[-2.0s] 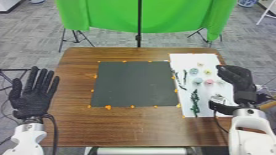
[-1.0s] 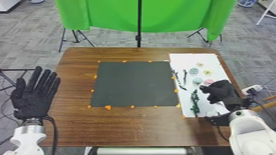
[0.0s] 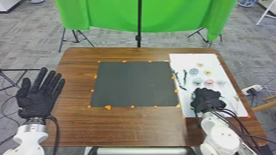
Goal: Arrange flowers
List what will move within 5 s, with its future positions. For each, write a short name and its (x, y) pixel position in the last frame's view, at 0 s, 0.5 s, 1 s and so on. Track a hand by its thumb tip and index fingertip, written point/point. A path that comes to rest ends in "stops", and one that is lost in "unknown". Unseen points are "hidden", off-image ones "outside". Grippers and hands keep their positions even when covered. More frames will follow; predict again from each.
green leafy sprig: (195, 103) (196, 104) (180, 91) (163, 79) hidden (119, 93) (118, 95) (116, 96) (114, 95) stops
left hand: (26, 79)/(44, 68) (20, 80)/(39, 69) (12, 81)/(31, 70) (4, 83)/(23, 70) (7, 81)/(26, 68) (15, 78)/(34, 66) (13, 82)/(32, 70) (13, 85)/(32, 73) (19, 86)/(37, 74) (23, 86)/(42, 74) (24, 85)/(43, 74)
right hand: (192, 104)/(196, 92) (194, 104)/(199, 95) (178, 90)/(183, 84) (149, 77)/(153, 71) (126, 82)/(129, 76) (122, 90)/(125, 84) (131, 91)/(135, 83) (136, 95)/(139, 86) (122, 107)/(125, 98) (112, 115)/(114, 106) (117, 110)/(120, 102)

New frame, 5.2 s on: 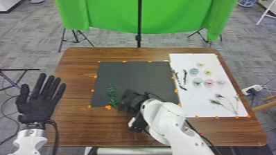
thin branched sprig with tufts: (227, 104) (227, 104) (227, 104) (227, 104) (225, 103) (223, 102) (217, 92) (185, 73) (150, 79) (130, 88) (132, 97)
left hand: (25, 85)/(43, 74) (28, 83)/(46, 72) (18, 86)/(37, 75) (16, 87)/(35, 75) (18, 87)/(36, 75) (20, 87)/(39, 75) (21, 88)/(39, 77) (22, 87)/(41, 75) (30, 81)/(48, 71) (36, 77)/(53, 68) (37, 78)/(55, 68)
right hand: (119, 108)/(122, 100) (113, 110)/(115, 99) (162, 80)/(165, 74) (216, 86)/(226, 81) (225, 96)/(234, 90) (223, 103)/(230, 98) (219, 94)/(226, 90) (184, 74)/(190, 70) (151, 79)/(156, 73) (130, 86)/(135, 79) (129, 93)/(135, 85)

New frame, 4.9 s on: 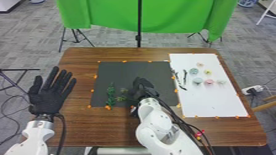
dark forked sprig: (180, 80) (180, 80) (180, 80) (180, 80) (180, 80) hidden (180, 80) (178, 82) (172, 86) (172, 87) (170, 88)
left hand: (38, 77)/(56, 68) (34, 80)/(51, 70) (32, 82)/(50, 71) (31, 83)/(49, 73) (32, 83)/(49, 73) (31, 86)/(48, 75) (33, 85)/(50, 75) (37, 84)/(55, 75) (41, 84)/(59, 75) (40, 86)/(58, 76) (41, 87)/(59, 77)
right hand: (129, 93)/(135, 86) (130, 91)/(137, 82) (134, 98)/(139, 88) (138, 104)/(141, 93) (134, 107)/(138, 97) (165, 78)/(173, 71) (174, 75)/(182, 66) (174, 80)/(176, 71) (174, 83)/(177, 74) (176, 82)/(182, 75) (174, 83)/(180, 76)

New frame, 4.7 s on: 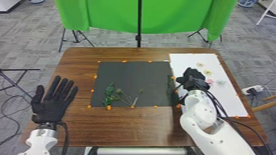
dark forked sprig: (172, 87) (169, 89) (163, 91) (154, 94) stops
left hand: (40, 87)/(58, 77) (41, 87)/(59, 77) (42, 86)/(60, 77) (44, 85)/(61, 76) (44, 86)/(61, 76) (42, 87)/(59, 77) (40, 87)/(57, 77) (39, 87)/(57, 77) (34, 88)/(52, 78) (29, 87)/(47, 77) (34, 83)/(51, 74)
right hand: (176, 80)/(185, 74) (172, 85)/(177, 77) (164, 87)/(169, 78) (155, 89)/(160, 79) (150, 88)/(159, 79) (163, 82)/(174, 74) (186, 75)/(192, 68) (193, 80)/(195, 73) (184, 81)/(184, 74) (142, 78)/(142, 70) (99, 87)/(96, 79)

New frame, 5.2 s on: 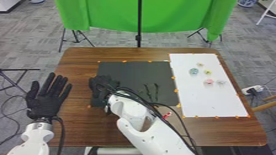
pink rose: (209, 82) (209, 82) (209, 82) hidden (209, 82) (208, 87) (175, 73) (131, 69) (114, 77) (114, 81) (116, 84)
left hand: (36, 82)/(53, 74) (36, 82)/(53, 74) (33, 85)/(49, 76) (22, 89)/(40, 78) (23, 89)/(41, 79) (26, 90)/(43, 80) (27, 91)/(45, 81) (32, 90)/(50, 80) (41, 84)/(58, 75) stops
right hand: (94, 93)/(91, 84) (96, 94)/(93, 84) (97, 84)/(97, 72) (191, 69)/(194, 57) (212, 86)/(212, 77) (207, 90)/(209, 84) (175, 75)/(176, 68) (132, 70)/(132, 63) (114, 77)/(110, 70) (114, 79)/(109, 70) (110, 79)/(107, 68)

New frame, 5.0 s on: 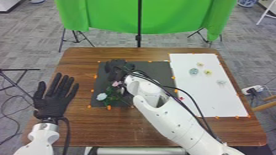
pink rose: (116, 84) (116, 84) (113, 84) (111, 82) (111, 82) (111, 82) (111, 82) (111, 82) (111, 82) (111, 82) hidden
small pale blue flower: (221, 82) (221, 82) (221, 82) (221, 82) (221, 82) hidden (221, 83) (220, 86) (188, 78) (134, 79) (113, 90)
left hand: (42, 83)/(59, 74) (42, 85)/(58, 76) (41, 86)/(58, 77) (42, 86)/(58, 77) (41, 87)/(58, 78) (38, 88)/(55, 79) (36, 90)/(53, 81) (37, 92)/(53, 83) (36, 93)/(52, 84) (42, 90)/(58, 82) (46, 86)/(62, 78)
right hand: (110, 79)/(107, 68) (115, 83)/(113, 70) (112, 87)/(113, 74) (111, 87)/(113, 74) (130, 69)/(135, 60) (201, 72)/(206, 62) (225, 84)/(230, 74) (221, 87)/(224, 81) (189, 78)/(192, 73) (135, 79)/(136, 71) (114, 90)/(113, 82)

